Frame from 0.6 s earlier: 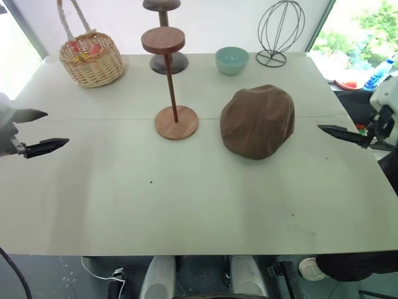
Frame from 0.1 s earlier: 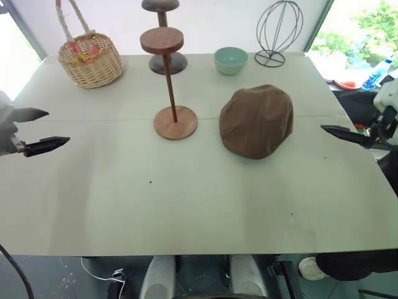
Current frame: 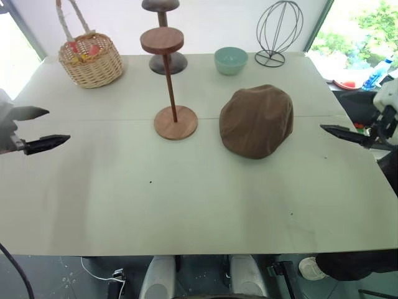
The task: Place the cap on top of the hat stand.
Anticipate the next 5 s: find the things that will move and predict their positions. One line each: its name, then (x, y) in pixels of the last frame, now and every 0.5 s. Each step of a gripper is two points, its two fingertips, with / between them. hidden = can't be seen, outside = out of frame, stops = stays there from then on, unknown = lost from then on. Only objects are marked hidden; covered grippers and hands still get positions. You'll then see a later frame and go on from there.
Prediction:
brown flat cap: (256, 121) (256, 121) (256, 121) (257, 121) (259, 121) (219, 79) (178, 38) (147, 15) (152, 52) (156, 60) (161, 59)
left gripper: (50, 111)/(70, 136) (95, 114)/(103, 141) (139, 116)/(135, 146) (159, 117)/(150, 146) (160, 114)/(153, 144) (122, 93)/(123, 119) (83, 72)/(93, 95) (51, 54)/(68, 74) (58, 55)/(75, 75) (94, 62)/(110, 91) (130, 65)/(147, 102)
right gripper: (340, 95)/(320, 125) (304, 115)/(289, 141) (267, 135)/(259, 156) (255, 135)/(247, 153) (256, 127)/(251, 138) (217, 88)/(214, 97) (178, 50)/(176, 57) (151, 24)/(151, 30) (166, 41)/(164, 59) (199, 58)/(194, 94) (253, 74)/(245, 109)

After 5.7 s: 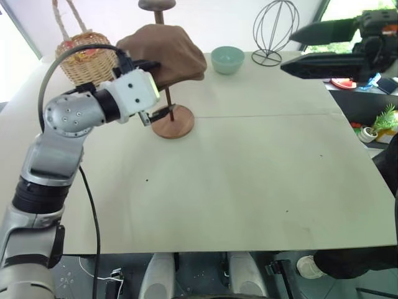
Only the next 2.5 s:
brown flat cap: (161, 59) (165, 55) (161, 49) (162, 54) (166, 62) (165, 67)
left gripper: (160, 64)/(176, 105) (161, 64)/(166, 76) (135, 41)/(139, 51) (124, 49)/(132, 71) (118, 67)/(131, 101) (114, 73)/(129, 115)
right gripper: (289, 37)/(279, 67) (284, 39)/(278, 68) (284, 43)/(278, 72) (285, 46)/(279, 75) (287, 49)/(279, 77) (288, 50)/(280, 77)

